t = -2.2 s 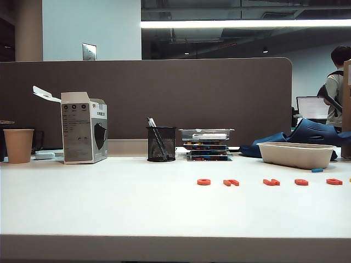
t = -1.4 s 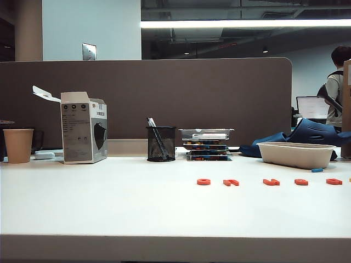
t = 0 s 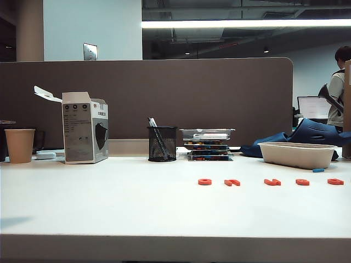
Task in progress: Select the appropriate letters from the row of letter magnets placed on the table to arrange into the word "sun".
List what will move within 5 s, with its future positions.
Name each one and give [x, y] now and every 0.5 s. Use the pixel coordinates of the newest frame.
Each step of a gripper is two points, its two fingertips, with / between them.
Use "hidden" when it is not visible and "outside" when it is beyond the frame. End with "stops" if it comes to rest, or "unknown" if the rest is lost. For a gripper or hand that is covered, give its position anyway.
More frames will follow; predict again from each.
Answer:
robot's right gripper: outside outside outside outside outside [294, 107]/[313, 109] [290, 167]/[308, 168] [289, 178]/[307, 179] [290, 181]/[309, 182] [293, 181]/[307, 182] [295, 181]/[306, 182]

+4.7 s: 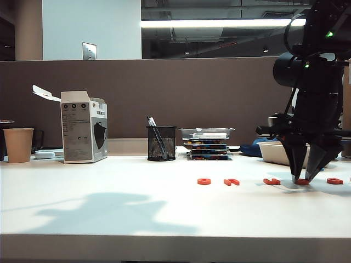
red letter s magnet: [302, 182] [302, 182] [301, 181] [294, 169] [268, 169] [236, 169] [226, 185] [228, 197] stops
robot's right gripper: [295, 181]/[306, 182] [296, 181]/[305, 182] [296, 181]/[305, 182] [292, 164]/[301, 164] [277, 169]/[287, 170] [227, 168]/[238, 168] [223, 196]/[234, 196] [222, 197]/[233, 198] [215, 196]/[237, 198] [208, 192]/[243, 193] [214, 150]/[243, 147]

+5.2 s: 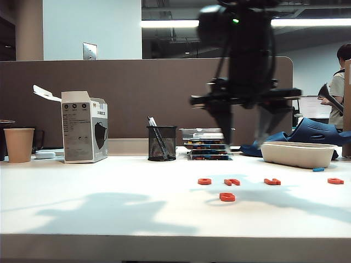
red letter u magnet: [271, 182] [271, 182] [271, 182] [271, 182] [272, 182] [274, 182] [275, 182] [277, 182] [283, 182] [283, 150] [298, 148]
robot's right gripper: [228, 149]/[256, 146] [254, 161]/[281, 159] [255, 181]/[280, 179] [254, 182]/[280, 181] [268, 183]/[290, 182] [267, 183]/[288, 183] [270, 183]/[285, 183] [272, 183]/[282, 183] [277, 183]/[287, 183] [273, 144]/[283, 145] [291, 147]/[303, 149]

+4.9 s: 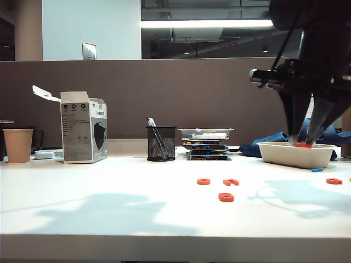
red letter u magnet: [302, 145] [269, 175] [263, 195] [254, 197] [263, 198] [270, 198] stops
robot's right gripper: [292, 145]/[304, 146] [261, 172]/[272, 174] [257, 194]/[269, 197] [249, 197]/[261, 201] [270, 200]/[282, 202] [269, 200]/[286, 203] [262, 198]/[292, 202] [246, 170]/[273, 174] [228, 150]/[252, 154] [221, 170]/[244, 173] [222, 179]/[245, 181]

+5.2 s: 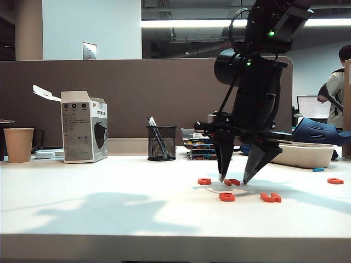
red letter n magnet: [231, 182] [231, 182] [231, 182] [233, 182] [235, 182] [235, 182] [236, 181] [247, 155] [279, 147] [319, 147] [322, 187]
robot's right gripper: [222, 180]/[244, 182] [220, 180]/[242, 182] [221, 186]/[243, 187] [225, 188]/[244, 188] [230, 188]/[242, 188] [231, 188]/[240, 188] [230, 183]/[238, 183] [236, 159]/[245, 159] [262, 131]/[271, 131] [312, 145]/[323, 145] [317, 186]/[329, 187]

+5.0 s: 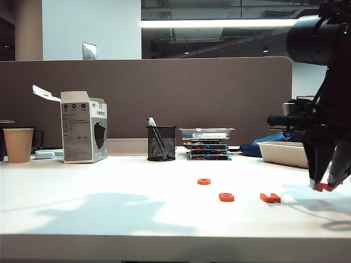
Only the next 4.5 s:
red letter n magnet: [322, 187] [318, 197] stops
robot's right gripper: [317, 186]/[329, 187] [313, 198]/[325, 199] [301, 196]/[331, 199] [295, 176]/[332, 180] [274, 109]/[299, 112] [333, 42]/[333, 42] outside outside outside outside

